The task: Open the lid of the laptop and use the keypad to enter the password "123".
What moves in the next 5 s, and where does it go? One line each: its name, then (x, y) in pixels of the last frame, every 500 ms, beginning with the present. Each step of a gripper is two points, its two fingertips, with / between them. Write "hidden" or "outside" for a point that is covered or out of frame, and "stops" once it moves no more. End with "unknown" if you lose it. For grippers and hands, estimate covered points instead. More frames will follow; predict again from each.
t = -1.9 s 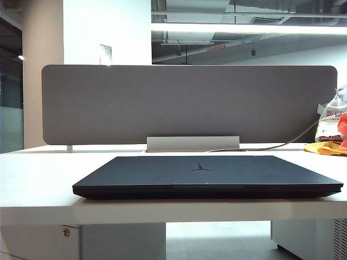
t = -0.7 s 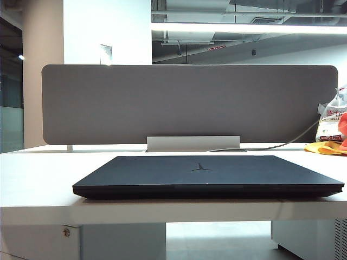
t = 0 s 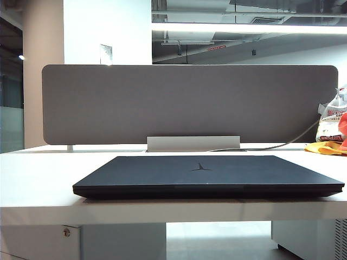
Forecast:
robot's left gripper: outside (28, 125)/(28, 125) (126, 140)/(127, 140) (185, 158)/(196, 144) (193, 165)/(210, 140) (220, 173)/(234, 146) (231, 172)/(243, 145) (226, 181)/(236, 156) (227, 208)/(237, 181) (225, 202)/(233, 176) (229, 196)/(234, 172)
robot's right gripper: outside (315, 24)/(315, 24) (292, 69)/(292, 69) (299, 75)/(299, 75) (316, 4)/(316, 4) outside outside outside stops

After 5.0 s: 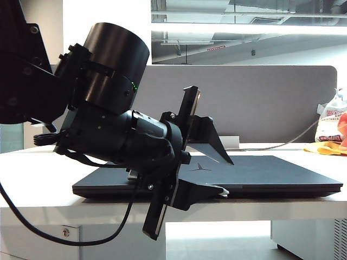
robot's left gripper: (229, 196)/(235, 172) (224, 193)/(229, 178) (219, 196)/(224, 181) (220, 194)/(224, 184) (230, 193)/(235, 183) (235, 185)/(236, 183) (231, 171)/(232, 169) (224, 185)/(226, 183) (217, 184)/(227, 165) (223, 187)/(236, 161) (214, 232)/(237, 193)

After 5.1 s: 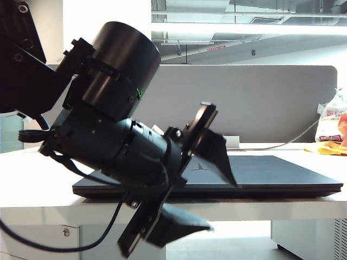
robot's left gripper: (216, 227)/(238, 188) (219, 192)/(232, 165) (217, 190)/(228, 164) (219, 176)/(226, 161) (213, 100)/(216, 92) (227, 135)/(243, 102) (226, 157)/(243, 116) (224, 169)/(238, 128) (225, 194)/(238, 153) (216, 191)/(226, 159) (223, 181)/(232, 157)

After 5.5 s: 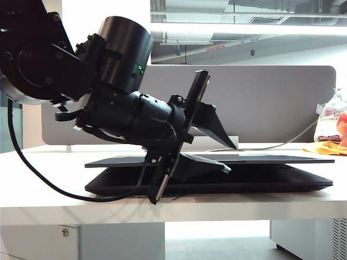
black laptop: (207, 174) (201, 157) (200, 135) (200, 137) (200, 138) (200, 136) (200, 134) (199, 129) (198, 125) stops
robot's left gripper: (224, 162)/(230, 147) (206, 124)/(208, 119) (208, 77)/(211, 72) (242, 56)/(245, 50) (211, 133)/(216, 130) (188, 128)/(189, 127) (172, 129)/(173, 128) (162, 111)/(162, 110) (169, 94)/(170, 93) (168, 87)/(168, 87) (166, 82)/(166, 82)

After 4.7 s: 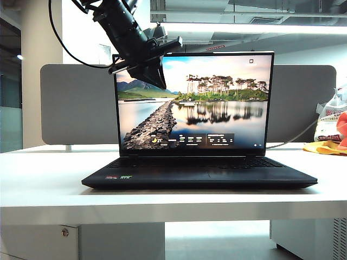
robot's left gripper: (166, 88)/(166, 88) (161, 81)/(161, 81) (164, 78)/(164, 78) (166, 66)/(167, 66) (157, 47)/(157, 47) (163, 37)/(163, 37) outside outside outside outside outside
robot's right gripper: outside outside outside outside (280, 68)/(280, 68) (257, 81)/(257, 81) (255, 145)/(255, 145) (248, 157)/(248, 157) (253, 169)/(253, 169) (261, 157)/(261, 157) (260, 164)/(260, 164)

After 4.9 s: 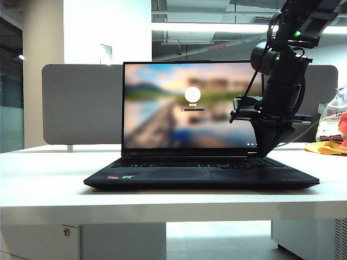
robot's left gripper: outside outside outside outside outside outside outside (6, 17)/(6, 17) stops
robot's right gripper: (260, 160)/(260, 160) (260, 151)/(260, 151) (265, 160)/(265, 160) (267, 169)/(267, 169) (268, 142)/(268, 142) (284, 72)/(284, 72) (343, 49)/(343, 49) outside outside stops

